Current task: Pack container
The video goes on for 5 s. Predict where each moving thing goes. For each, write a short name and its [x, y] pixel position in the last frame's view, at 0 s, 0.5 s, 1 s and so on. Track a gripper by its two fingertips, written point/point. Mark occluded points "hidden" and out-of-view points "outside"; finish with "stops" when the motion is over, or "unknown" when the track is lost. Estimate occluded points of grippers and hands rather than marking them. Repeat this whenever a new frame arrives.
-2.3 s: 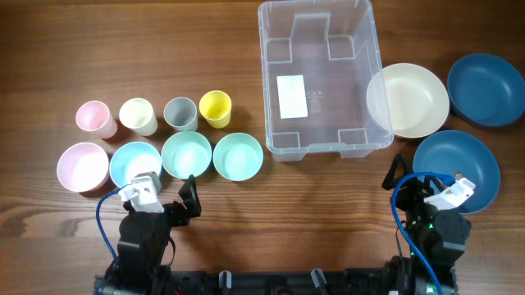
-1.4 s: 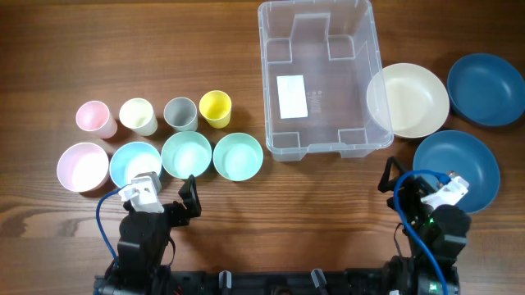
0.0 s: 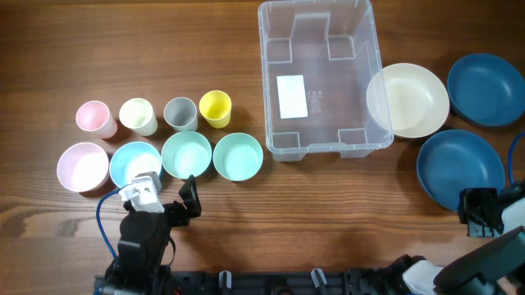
large dark blue bowl: [460, 170] [399, 61] [340, 30] [313, 60] [310, 74] stops
large dark blue bowl: [486, 89] [486, 89] [486, 89] [486, 89] [486, 89] [486, 90] [490, 32] [385, 48] [306, 70] stops
large cream bowl: [408, 100] [408, 100] [408, 100] [408, 100] [408, 100] [408, 100] [404, 103] [403, 104] [403, 104] [403, 104] [465, 39]
robot's right gripper: [461, 211]/[461, 211] [505, 86]/[505, 86] [352, 41]/[353, 41] [351, 26]/[377, 36] [503, 98]/[519, 127] [491, 119]/[498, 134] outside [349, 53]/[350, 54] [452, 53]/[479, 78] [426, 126]/[435, 135] [493, 69]/[493, 69]

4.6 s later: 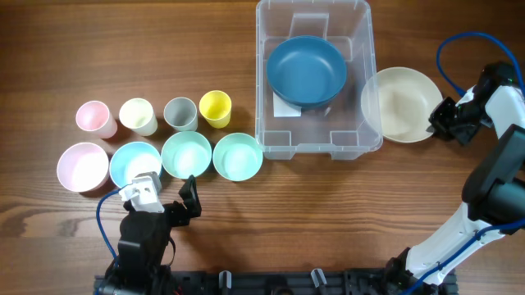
clear plastic bin: [317, 79] [317, 79] [317, 79] [317, 79] [317, 79] [316, 82] [317, 84] [317, 84] [322, 85] [329, 84] [332, 82]
large dark blue bowl: [307, 75] [307, 75] [307, 75] [307, 75] [307, 75] [308, 76] [308, 78] [309, 78] [314, 80] [320, 79] [322, 77]
large dark blue bowl: [306, 70] [306, 71] [306, 71] [306, 71] [306, 71] [307, 74] [308, 75] [308, 76] [314, 78] [320, 76] [322, 74]
large cream bowl: [403, 105] [434, 42] [311, 58] [306, 69] [306, 69] [307, 71] [308, 72] [308, 73] [314, 75] [320, 74] [322, 71]
robot's right gripper: [429, 130]/[431, 132] [459, 48]/[459, 48] [339, 54]/[352, 62] [350, 107]/[359, 109] [339, 138]/[339, 138] [361, 138]/[361, 138] [365, 144]/[366, 144] [368, 131]/[392, 138] [374, 146]/[381, 149] [389, 153]/[393, 154] [390, 143]/[395, 144]

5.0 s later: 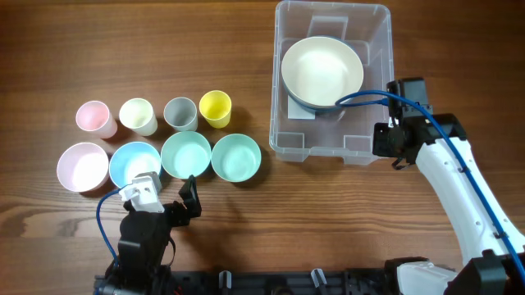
robot's left gripper: [154, 183]/[192, 178] [154, 183]/[192, 178] [154, 183]/[192, 178] [154, 183]/[192, 178] [154, 183]/[192, 178] [154, 183]/[192, 178] [154, 183]/[192, 178] [154, 183]/[192, 178] [154, 183]/[192, 178] [157, 180]/[195, 175] [180, 159]/[216, 171]
robot's right gripper: [390, 143]/[395, 144] [389, 140]/[394, 141] [375, 130]/[419, 137] [472, 115]/[499, 149] [431, 90]/[431, 90] [415, 50]/[416, 50] [386, 40]/[387, 40] [464, 31]/[473, 37] outside stops

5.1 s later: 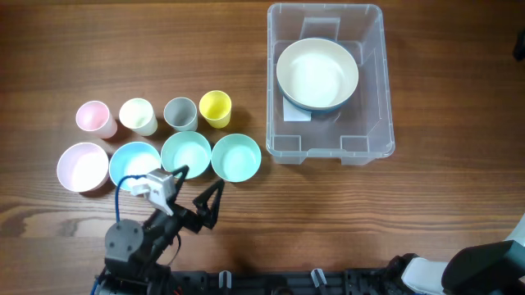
small pink bowl: [83, 167] [83, 167] [83, 167] [83, 167] [83, 167] [65, 156] [113, 141] [212, 129] [311, 117] [355, 121] [351, 126]
robot's left gripper: [187, 166]/[221, 179] [141, 180]/[174, 165] [31, 177]/[59, 134] [75, 199]/[85, 166] [73, 196]/[80, 176] [82, 192]/[82, 192] [97, 67]/[97, 67] [291, 51]/[291, 51] [335, 94]/[335, 94] [340, 114]/[346, 117] [294, 85]/[316, 93]

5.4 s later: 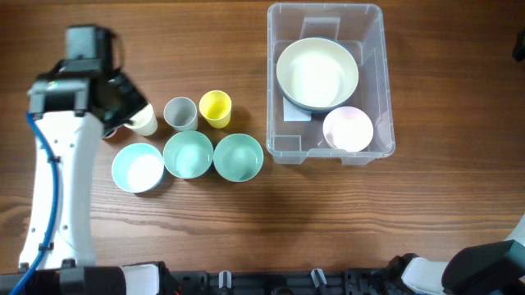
small light blue bowl: [138, 168] [138, 168] [138, 169] [193, 156] [263, 141] [332, 125] [348, 126] stops
small mint green bowl: [189, 155] [189, 155] [189, 155] [189, 155] [189, 155] [189, 155] [189, 155] [189, 155] [189, 155] [190, 156] [180, 129]
robot's left gripper: [111, 121]/[133, 103] [118, 186]/[128, 169] [127, 187]/[127, 187] [142, 87]/[142, 87] [296, 68]/[296, 68] [330, 107]/[330, 107] [311, 106]/[333, 117] [151, 136]/[174, 125] [160, 168]/[179, 157] [172, 169]/[173, 169] [160, 148]/[160, 148]

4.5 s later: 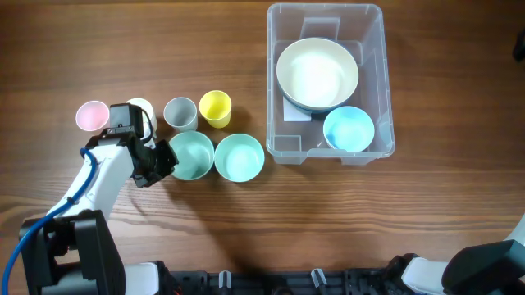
small mint green bowl: [190, 156] [180, 129] [316, 88] [339, 117] [349, 128] stops
small mint green bowl: [240, 157] [240, 157] [240, 157] [240, 157] [240, 157] [239, 159] [242, 147] [274, 84] [349, 127] stops
robot's left gripper: [172, 169]/[173, 169] [160, 148]/[160, 148] [297, 82]/[297, 82] [316, 110]/[336, 120] [223, 117]/[251, 116] [211, 165]/[229, 163] [218, 174]/[218, 174] [260, 59]/[260, 59] [331, 118]/[338, 121] [257, 76]/[282, 77] [71, 121]/[89, 104]

